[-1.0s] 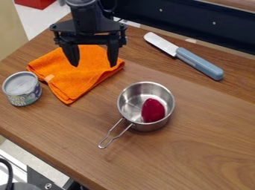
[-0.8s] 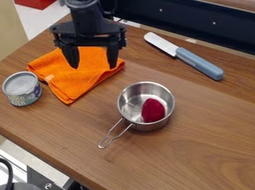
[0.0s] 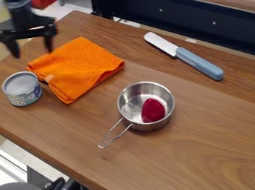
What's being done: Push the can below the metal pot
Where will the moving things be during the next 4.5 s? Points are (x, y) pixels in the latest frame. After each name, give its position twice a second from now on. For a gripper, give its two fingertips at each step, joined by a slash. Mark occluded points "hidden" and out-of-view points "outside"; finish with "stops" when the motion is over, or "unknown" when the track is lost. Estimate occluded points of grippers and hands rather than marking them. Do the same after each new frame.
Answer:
tuna can: (22, 88) (22, 88) (22, 88) (24, 89) (30, 94) (36, 105) (57, 114) (69, 120) (80, 124) (84, 126)
black robot gripper: (17, 58)/(50, 53) (0, 62)/(24, 55) (0, 68)/(16, 56) (1, 80)/(16, 64) (9, 94)/(31, 76) (15, 108)/(40, 88) (35, 117)/(58, 96) (46, 125)/(68, 102) (52, 119)/(74, 95) (45, 95)/(66, 71)

